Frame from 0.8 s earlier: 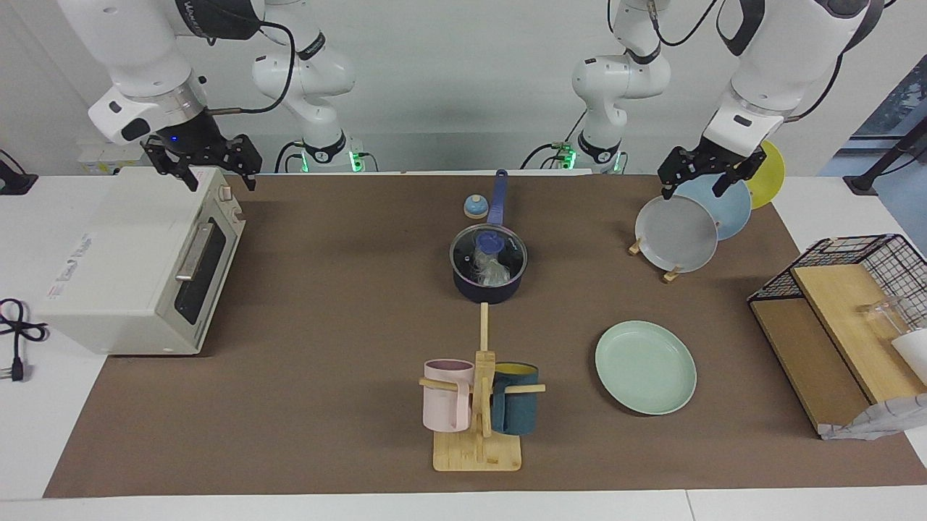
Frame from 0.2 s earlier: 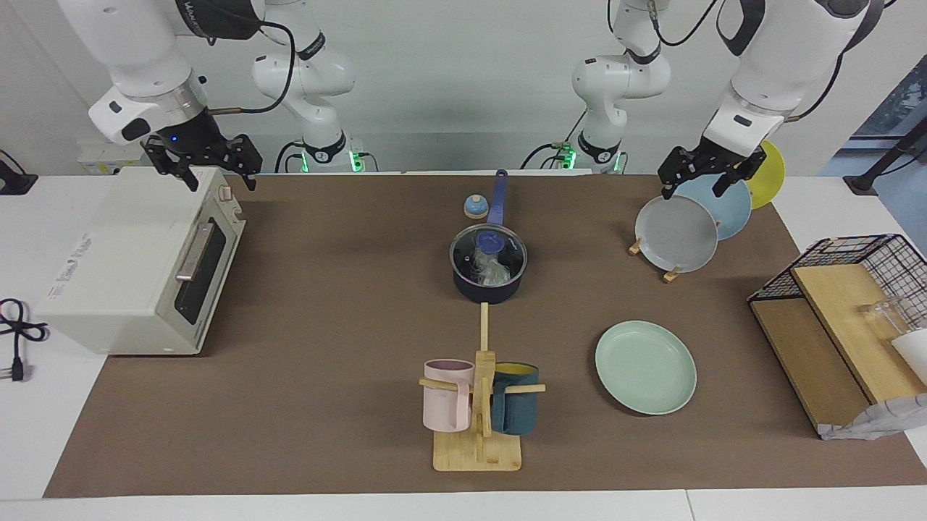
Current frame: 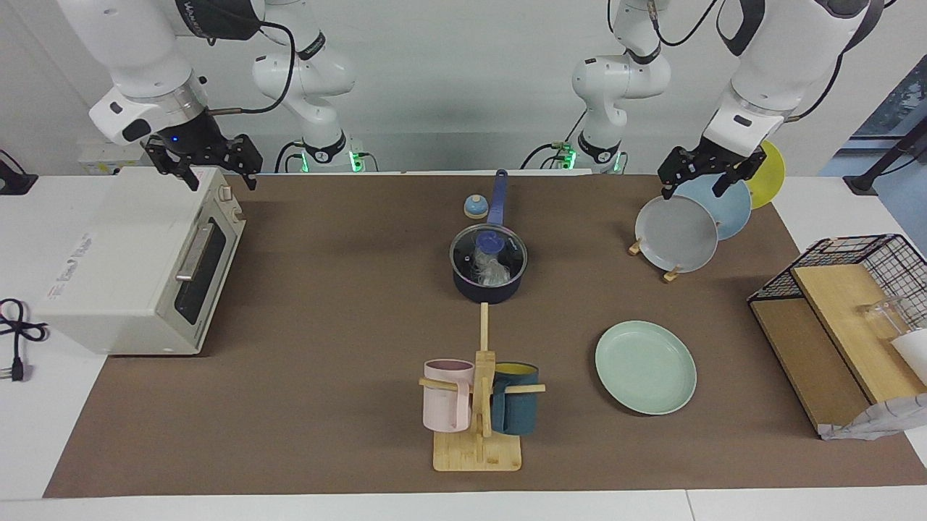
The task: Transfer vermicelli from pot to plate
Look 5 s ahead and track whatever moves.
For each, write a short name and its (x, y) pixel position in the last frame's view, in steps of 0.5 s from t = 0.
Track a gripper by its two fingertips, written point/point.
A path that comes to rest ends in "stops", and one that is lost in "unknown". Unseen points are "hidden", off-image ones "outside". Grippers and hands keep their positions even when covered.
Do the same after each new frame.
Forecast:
glass lid with blue knob: (488, 255) (488, 255) (488, 255) (488, 255) (488, 255) (488, 255) (488, 255) (488, 255) (486, 255) (467, 263) (391, 299)
robot's left gripper: (669, 196)/(717, 193) (669, 196)/(717, 193) (669, 196)/(717, 193) (669, 196)/(717, 193) (669, 196)/(717, 193) (669, 196)/(717, 193) (669, 196)/(717, 193) (669, 196)/(717, 193) (669, 196)/(717, 192) (667, 196)/(714, 193) (589, 208)/(636, 206)
robot's right gripper: (199, 187)/(252, 187) (223, 188)/(274, 184) (306, 187)/(357, 185) (430, 222)/(476, 224) (479, 249)/(520, 251) (470, 247)/(509, 250) (474, 240)/(513, 242) (474, 243)/(508, 244) (476, 246)/(499, 247) (463, 247)/(486, 247) (373, 288)/(397, 285)

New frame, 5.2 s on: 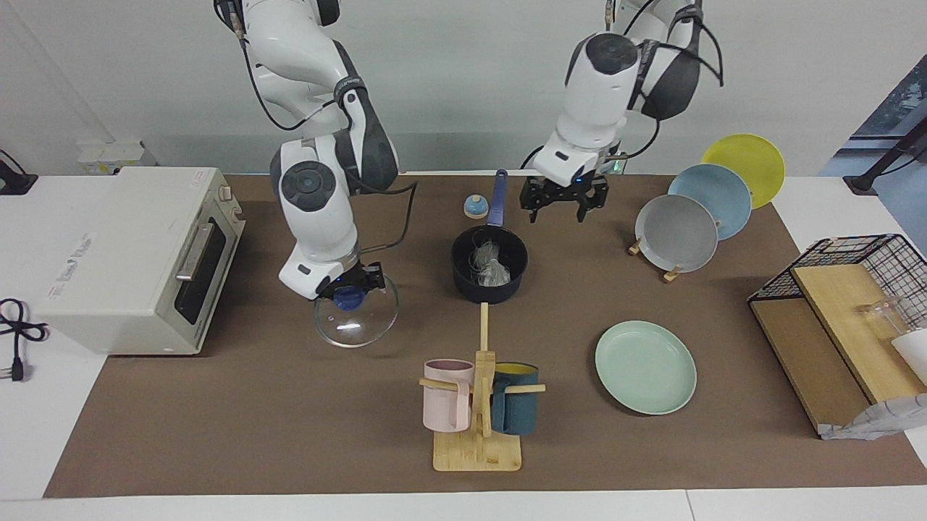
glass lid with blue knob: (355, 311) (331, 325) (325, 328) stops
white vermicelli bundle: (491, 268) (491, 268) (491, 271) (491, 272) (508, 267) (573, 268) (647, 311) (654, 362) (655, 376) stops
robot's left gripper: (535, 221)/(579, 220) (477, 260)/(516, 257) (469, 269)/(505, 265) (479, 272)/(494, 270) (490, 266)/(500, 266) (574, 243)/(585, 242) (655, 308)/(665, 307) (657, 361)/(667, 361) (650, 369)/(665, 369) (657, 326)/(702, 327) (674, 225)/(723, 227)
robot's right gripper: (338, 301)/(363, 297) (313, 318)/(336, 313) (303, 320)/(339, 313) (285, 293)/(330, 286) (241, 211)/(293, 208) (209, 189)/(262, 188) (198, 192)/(251, 193) stops

